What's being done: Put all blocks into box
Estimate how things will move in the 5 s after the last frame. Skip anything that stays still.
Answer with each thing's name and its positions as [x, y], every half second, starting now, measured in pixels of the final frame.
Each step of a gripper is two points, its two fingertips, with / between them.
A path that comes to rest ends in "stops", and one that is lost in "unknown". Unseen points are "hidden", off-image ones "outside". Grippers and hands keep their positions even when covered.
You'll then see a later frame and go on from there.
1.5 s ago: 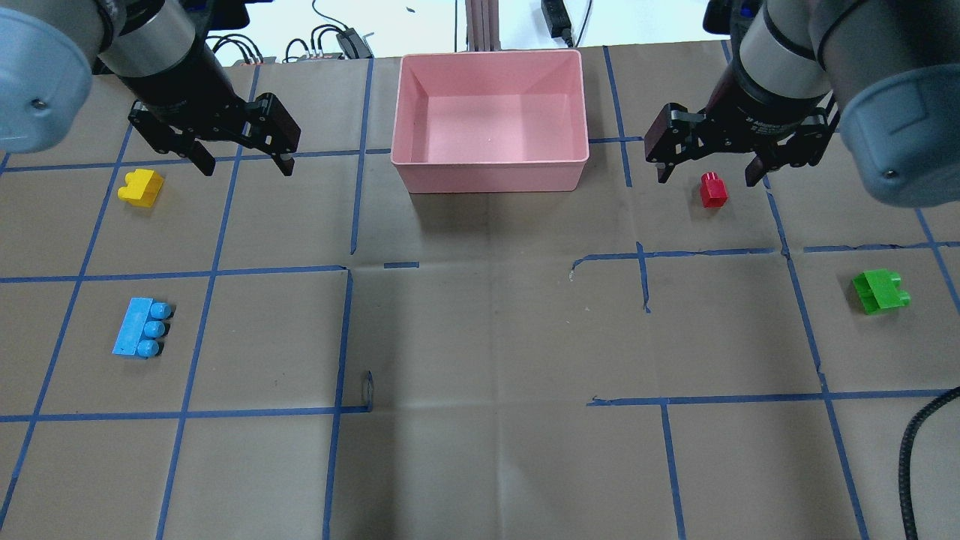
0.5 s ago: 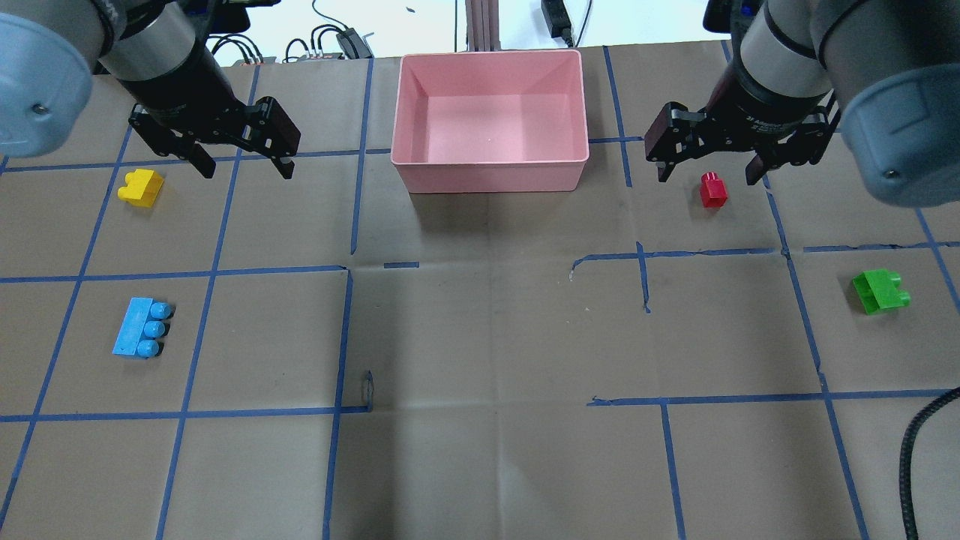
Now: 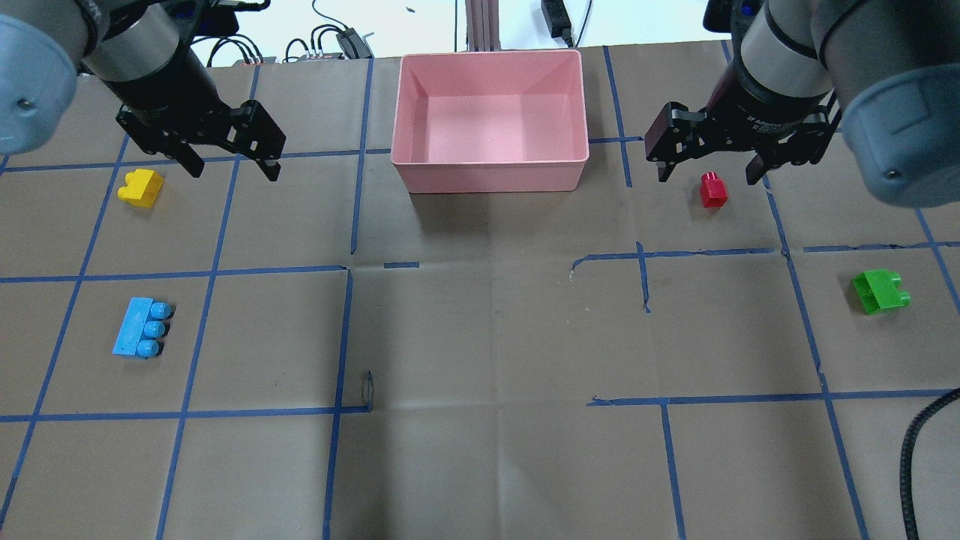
blue block: [142, 327] [142, 327] [142, 327] [142, 327] [142, 327] [142, 327] [142, 327] [142, 327] [141, 328] [135, 322] [125, 311]
robot's left gripper: [201, 173]/[271, 176] [88, 214]/[150, 220] [16, 286]/[74, 288] [10, 292]/[69, 295] [56, 306]/[111, 307] [93, 313]/[143, 313] [117, 317]/[165, 317] [122, 316]/[169, 317] [131, 314]/[170, 315] [144, 311]/[157, 311] [143, 295]/[150, 295]
robot's right gripper: [664, 176]/[744, 179] [672, 174]/[752, 176] [757, 157]/[837, 152] [911, 168]/outside [947, 202]/outside [893, 243]/[951, 238] [866, 269]/[922, 264] [860, 281]/[914, 275] [862, 294]/[916, 289] [863, 294]/[915, 288] [860, 295]/[907, 290]

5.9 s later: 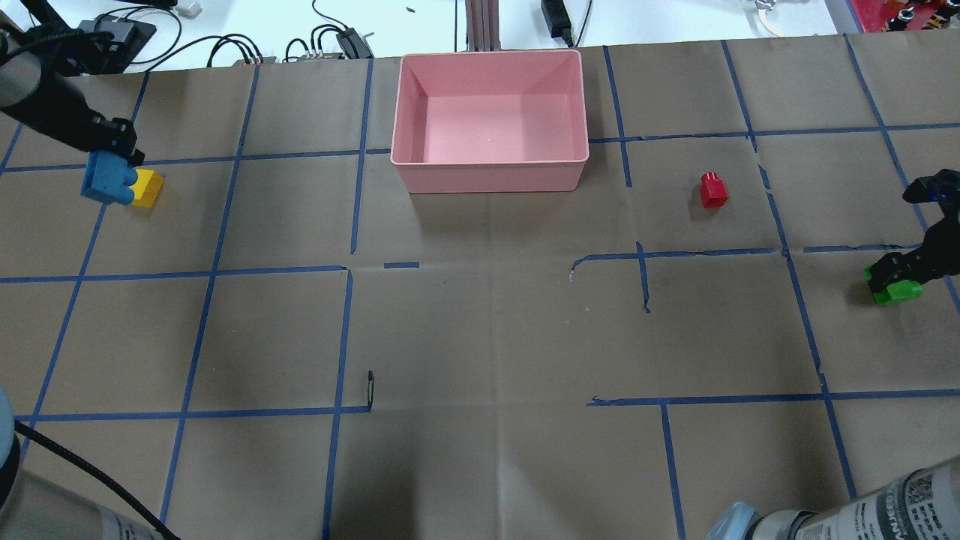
blue block: [110, 174] [202, 114] [395, 67] [436, 129] stops
green block: [893, 283] [909, 225] [837, 104] [738, 80] [623, 61] [533, 56] [515, 103] [494, 122] [486, 129] stops
robot's left gripper: [140, 149]/[148, 150] [261, 78]/[269, 77] [397, 56]/[405, 54] [427, 82]/[440, 78] [402, 77]/[452, 63] [312, 54]/[366, 40] [194, 64]/[248, 55] [127, 81]/[180, 78] [97, 118]/[142, 124] [129, 154]/[167, 160] [122, 168]/[160, 173]
robot's right gripper: [880, 280]/[916, 276] [892, 201]/[930, 193] [817, 113]/[852, 100] [718, 86]/[752, 77] [604, 60]/[640, 59] [512, 51]/[548, 54] [492, 47]/[545, 53] [508, 60]/[561, 62] [620, 88]/[676, 83] [680, 152]/[732, 147] [689, 184]/[738, 180]

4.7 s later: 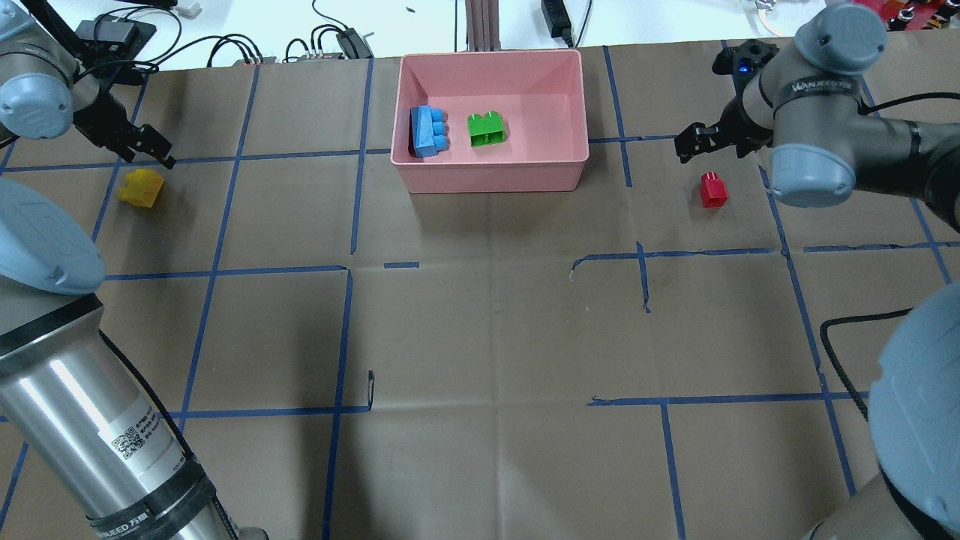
yellow block: [141, 187] [141, 187] [141, 187] [141, 187] [125, 158] [167, 123] [249, 92] [331, 62] [406, 73] [441, 92] [449, 115]
small red block: [713, 189] [713, 189] [713, 189] [716, 163] [685, 102] [642, 95] [605, 126] [568, 157] stops
robot's left gripper: [129, 163]/[167, 168] [121, 170]/[159, 175] [128, 184]/[162, 189] [129, 184]/[154, 187] [116, 165]/[142, 169] [96, 105]/[126, 111] [172, 70]/[207, 72] [307, 61]/[343, 56] [404, 71]/[439, 64] [433, 89]/[468, 81] [408, 74]/[462, 62]
robot's right gripper: [688, 166]/[740, 162] [687, 192]/[736, 188] [693, 196]/[726, 194] [703, 185]/[721, 182] [691, 106]/[710, 102] [567, 72]/[586, 72] [514, 75]/[537, 76] [502, 58]/[552, 59] [545, 71]/[596, 68] [621, 138]/[674, 138] [649, 189]/[713, 193]

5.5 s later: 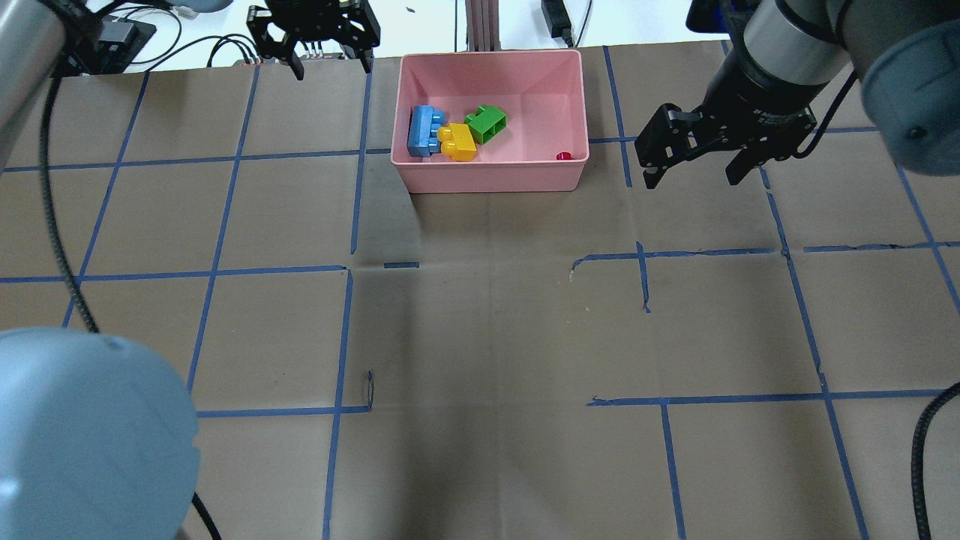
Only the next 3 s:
robot's left gripper: [306, 78]/[367, 71] [247, 148]/[317, 143] [239, 175]/[311, 169] [234, 175]/[307, 170] [224, 174]/[296, 169] [223, 175]/[295, 170] [225, 183]/[297, 178]
robot's right gripper: [650, 182]/[726, 179] [638, 191]/[719, 189] [641, 196]/[721, 194] [658, 195]/[741, 192] [655, 197]/[735, 194] stops

